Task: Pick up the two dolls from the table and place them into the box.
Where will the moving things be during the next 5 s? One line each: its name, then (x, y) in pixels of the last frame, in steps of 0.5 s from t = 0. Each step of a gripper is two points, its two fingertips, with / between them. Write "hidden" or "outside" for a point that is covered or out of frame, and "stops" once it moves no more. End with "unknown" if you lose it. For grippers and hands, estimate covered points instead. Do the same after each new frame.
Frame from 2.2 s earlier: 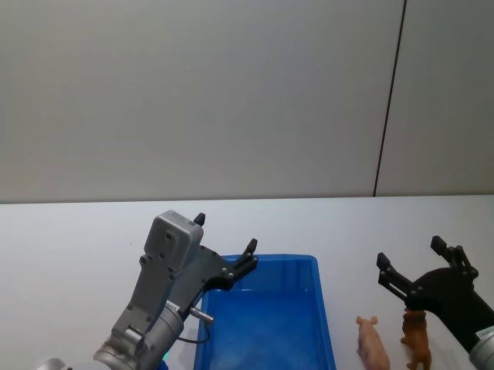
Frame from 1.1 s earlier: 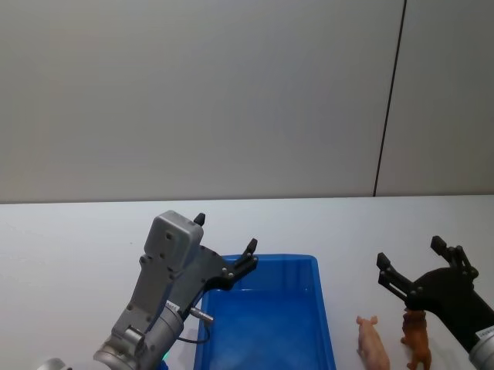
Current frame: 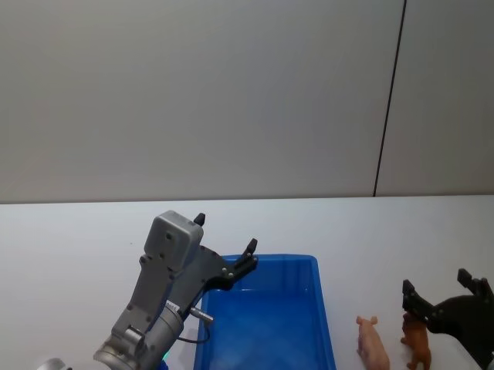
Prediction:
brown toy lion: (416, 338) (416, 338) (416, 338) (416, 338) (414, 331) (406, 304) (375, 269) (325, 251) (272, 297) (255, 311) (247, 313)
robot's right gripper: (405, 285)/(457, 273) (407, 312)/(459, 301) (400, 333)/(451, 322) (399, 344)/(437, 336) (408, 347)/(424, 344) (404, 320)/(419, 316) (375, 281)/(390, 275) (325, 267)/(338, 259) (284, 273)/(303, 260) (273, 288)/(310, 263) (300, 284)/(345, 260)

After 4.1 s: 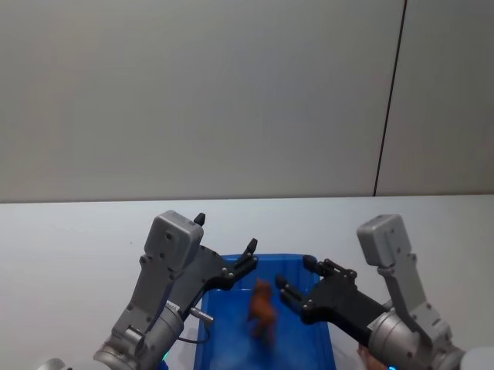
brown toy lion: (262, 309) (253, 311) (245, 313) (237, 315) stops
pink toy pig: (372, 346) (372, 346) (372, 346) (372, 346) (372, 346) (372, 346) (372, 346) (369, 330) (360, 296) (322, 300) (255, 319)
robot's right gripper: (279, 278)/(302, 263) (274, 288)/(315, 262) (308, 284)/(354, 261) (345, 304)/(394, 285) (356, 331)/(406, 313) (353, 350)/(401, 333) (354, 356)/(387, 345) (360, 348)/(378, 342) (356, 307)/(375, 300) (327, 280)/(345, 272) (290, 289)/(325, 273)

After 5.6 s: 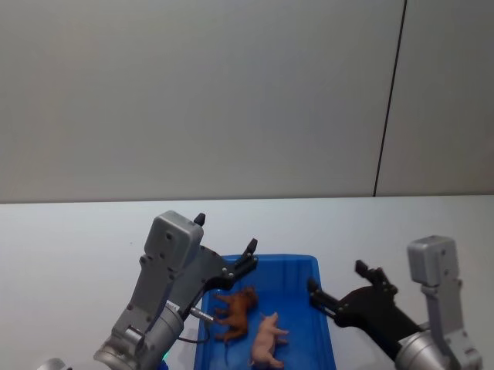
rounded blue toy: (151, 365) (151, 365) (151, 365) (151, 365) (151, 365) (151, 365) (151, 365) (152, 362) (152, 353) (153, 345) (174, 301)
robot's left gripper: (201, 217)/(250, 241) (201, 217)/(250, 241) (191, 222)/(241, 246) (161, 248)/(212, 266) (135, 280)/(187, 293) (122, 308)/(173, 321) (118, 327)/(168, 339) (128, 340)/(164, 349) (142, 351)/(156, 355) (150, 329)/(160, 332) (171, 286)/(179, 289)
robot's right gripper: (311, 282)/(357, 265) (343, 277)/(391, 264) (354, 277)/(404, 265) (357, 276)/(407, 266) stops

